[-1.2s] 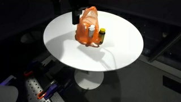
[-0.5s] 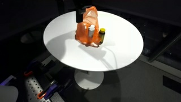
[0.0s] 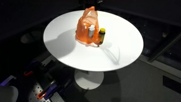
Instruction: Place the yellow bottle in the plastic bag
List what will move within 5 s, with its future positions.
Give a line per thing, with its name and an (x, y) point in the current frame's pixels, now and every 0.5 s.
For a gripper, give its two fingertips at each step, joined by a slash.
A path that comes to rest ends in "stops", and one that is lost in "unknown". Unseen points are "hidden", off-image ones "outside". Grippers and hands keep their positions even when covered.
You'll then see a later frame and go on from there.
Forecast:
gripper: (97, 11)/(82, 6) (106, 16)/(94, 10) (108, 18)/(97, 12) (110, 24)/(100, 18) (107, 32)/(99, 26) (106, 33)/(99, 27) (105, 32)/(103, 30) (106, 30)/(105, 29) (108, 31)/(102, 27) (106, 34)/(98, 29) (104, 32)/(100, 29)

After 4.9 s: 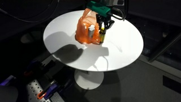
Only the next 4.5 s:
yellow-capped bottle: (102, 35) (102, 24) (97, 14) (91, 13) (88, 18) (87, 24) (87, 28) stops
gripper: (104, 33)/(100, 30) (105, 21)/(101, 19) (99, 10)/(95, 8) (92, 10)/(88, 7) (90, 16)/(86, 13) (88, 22)/(84, 19) (88, 26)/(85, 23) (90, 25)/(83, 20) (97, 24)/(88, 18) (105, 21)/(95, 16)

